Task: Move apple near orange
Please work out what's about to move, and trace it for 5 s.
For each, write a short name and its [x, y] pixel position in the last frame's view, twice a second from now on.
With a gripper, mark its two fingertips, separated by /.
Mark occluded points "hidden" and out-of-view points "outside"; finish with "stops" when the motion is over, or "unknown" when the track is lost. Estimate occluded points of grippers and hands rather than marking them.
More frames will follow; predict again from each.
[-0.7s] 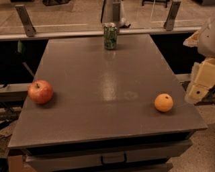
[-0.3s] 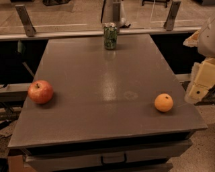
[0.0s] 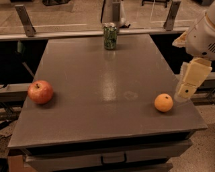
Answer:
red apple: [40, 92] [40, 92] [40, 92] [40, 92] [40, 92] [40, 92] [40, 92] [40, 92] [48, 85] [60, 76] [75, 69]
robot gripper: [179, 99]/[174, 44] [139, 98]/[134, 50] [114, 100]/[110, 54] [97, 102]/[93, 57] [77, 102]/[76, 60] [58, 103]/[57, 63] [47, 106]/[44, 68] [41, 104]/[40, 78] [48, 95]/[47, 75] [59, 87]/[59, 67] [74, 79]/[75, 59]

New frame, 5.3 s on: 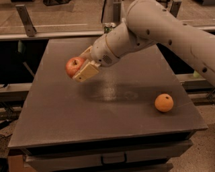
red apple: [77, 68] [100, 62] [127, 56] [153, 59] [172, 64] [174, 75] [174, 82] [174, 86] [174, 86] [174, 89] [173, 91]
robot gripper: [76, 79]/[77, 58] [98, 73]/[100, 52] [125, 67]/[129, 45] [150, 70]/[153, 48] [170, 75]/[172, 53] [174, 86]/[173, 65] [175, 93]/[172, 72] [176, 96]/[170, 75] [177, 96]/[170, 74] [177, 99]/[169, 77] [184, 106]/[170, 75]

